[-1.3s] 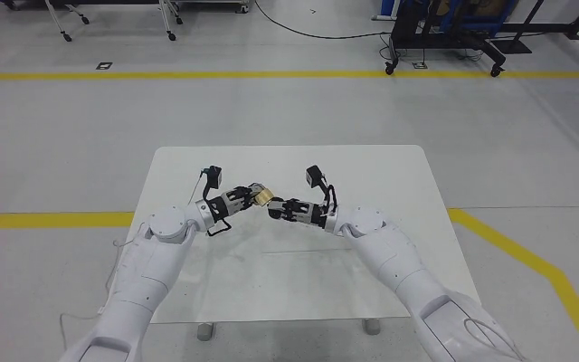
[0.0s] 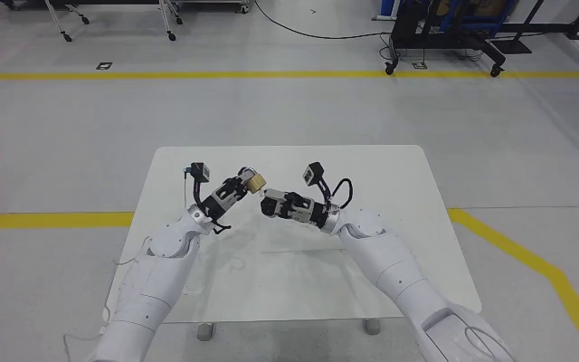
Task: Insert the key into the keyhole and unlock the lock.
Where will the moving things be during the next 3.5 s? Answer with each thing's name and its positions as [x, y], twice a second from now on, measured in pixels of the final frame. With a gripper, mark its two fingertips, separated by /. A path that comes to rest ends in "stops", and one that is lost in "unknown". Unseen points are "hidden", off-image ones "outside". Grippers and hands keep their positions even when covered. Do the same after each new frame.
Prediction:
brass padlock: [254, 181] [254, 181] [255, 182] [256, 185] [255, 189] [264, 202] [284, 217] [288, 219]
small silver key: [262, 193] [262, 192] [263, 192] [261, 196] [255, 202] [264, 214] [287, 229] [290, 232]
robot's left gripper: [255, 170]/[255, 170] [256, 170]/[256, 170] [257, 171]/[257, 171] [258, 172]/[258, 171] [257, 171]/[257, 171] [269, 189]/[269, 189] [284, 203]/[285, 202] [257, 193]/[272, 176]
robot's right gripper: [267, 189]/[262, 204] [265, 191]/[262, 199] [262, 194]/[262, 195] [271, 188]/[271, 189] [273, 186]/[268, 195] [293, 174]/[279, 202] [334, 154]/[322, 172] [336, 153]/[325, 172]

